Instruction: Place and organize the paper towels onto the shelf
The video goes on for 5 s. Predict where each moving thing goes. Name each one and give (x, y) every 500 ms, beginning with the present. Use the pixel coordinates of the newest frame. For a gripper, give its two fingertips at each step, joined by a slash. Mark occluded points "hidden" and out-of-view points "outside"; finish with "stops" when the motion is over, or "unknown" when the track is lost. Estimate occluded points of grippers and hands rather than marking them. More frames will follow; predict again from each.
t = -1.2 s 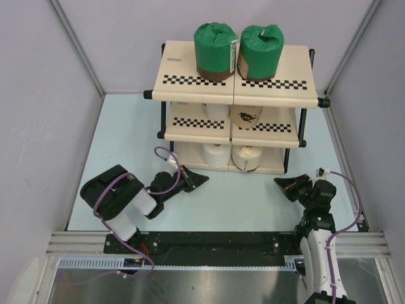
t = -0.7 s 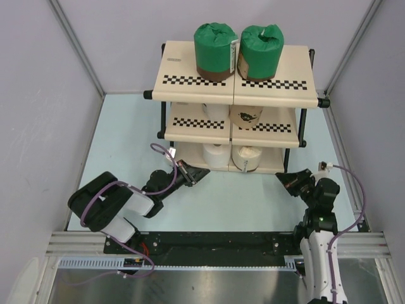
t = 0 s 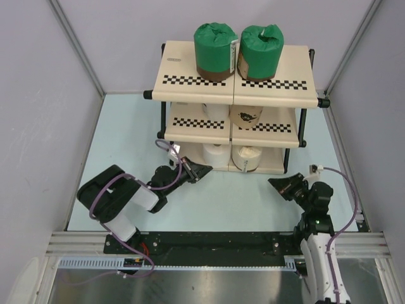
white paper towel roll: (216, 153) (216, 153) (216, 153) (217, 151) (218, 148) (218, 146) stops
cream wrapped paper roll: (247, 156) (247, 156) (246, 154) (245, 151) (245, 149) (244, 147) (244, 146) stops
robot's left gripper: (212, 166)/(212, 166) (210, 164)/(210, 164) (209, 164)/(209, 164) (211, 160)/(211, 160) (213, 154)/(213, 154) (212, 151)/(212, 151) (211, 145)/(211, 145) (207, 154)/(207, 154) (199, 157)/(199, 157) (186, 159)/(186, 159) (184, 159)/(184, 159)
robot's right gripper: (269, 180)/(269, 180) (256, 178)/(256, 178) (252, 167)/(252, 167) (248, 158)/(248, 158) (246, 156)/(246, 156) (245, 155)/(245, 155) (244, 151)/(244, 151) (244, 152)/(244, 152) (261, 167)/(261, 167) (263, 184)/(263, 184) (262, 167)/(262, 167)

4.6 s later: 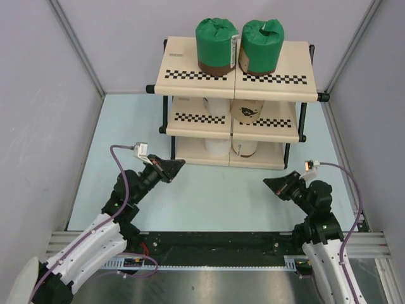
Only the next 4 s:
robot's left gripper: (184, 160)/(184, 160) (184, 160)/(184, 160) (185, 160)/(185, 160) (185, 164)/(185, 164) (185, 164)/(185, 164) (189, 106)/(189, 106) (174, 127)/(191, 130) (141, 147)/(164, 146) (125, 164)/(147, 159)
robot's right gripper: (264, 180)/(264, 180) (261, 167)/(261, 167) (257, 178)/(257, 178) (258, 179)/(258, 179) (261, 175)/(261, 175) (280, 119)/(280, 119) (277, 133)/(286, 134) (289, 148)/(308, 157) (282, 165)/(300, 176)

